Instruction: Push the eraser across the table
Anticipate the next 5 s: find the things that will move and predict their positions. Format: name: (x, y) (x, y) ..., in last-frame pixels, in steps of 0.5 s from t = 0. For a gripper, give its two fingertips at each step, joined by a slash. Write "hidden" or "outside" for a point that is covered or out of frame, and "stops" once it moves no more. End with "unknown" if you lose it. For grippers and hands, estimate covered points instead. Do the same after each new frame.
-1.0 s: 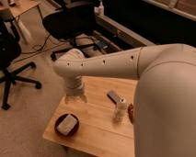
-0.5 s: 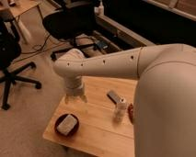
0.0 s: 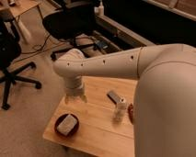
gray eraser: (114, 97) (114, 97) (114, 97) (114, 97) (114, 97) (114, 97) (114, 97) (114, 97) (114, 97) (108, 97) (105, 97)
robot's right gripper: (71, 101)/(90, 99) (71, 100)/(90, 99) (73, 98)/(92, 97) (88, 91)/(106, 92) (110, 81)/(114, 82) (120, 83)/(121, 83) (122, 92)/(123, 93) (126, 96)/(128, 96) (124, 95)/(125, 95) (116, 95)/(117, 95) (105, 93)/(107, 93)

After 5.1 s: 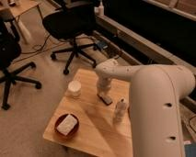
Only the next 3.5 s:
gray eraser: (105, 97) (105, 97) (105, 97) (104, 98) (103, 99) (96, 103) (86, 114) (78, 123)
dark red bowl: (67, 126) (67, 126) (67, 126) (67, 126) (67, 126) (67, 126) (65, 127) (64, 129)
robot's right gripper: (103, 94)/(104, 94) (104, 95)/(106, 95) (110, 93)/(111, 93) (111, 92)/(112, 92) (108, 92)/(109, 92) (102, 96)/(103, 97) (86, 108)/(88, 108) (81, 112)/(82, 112)

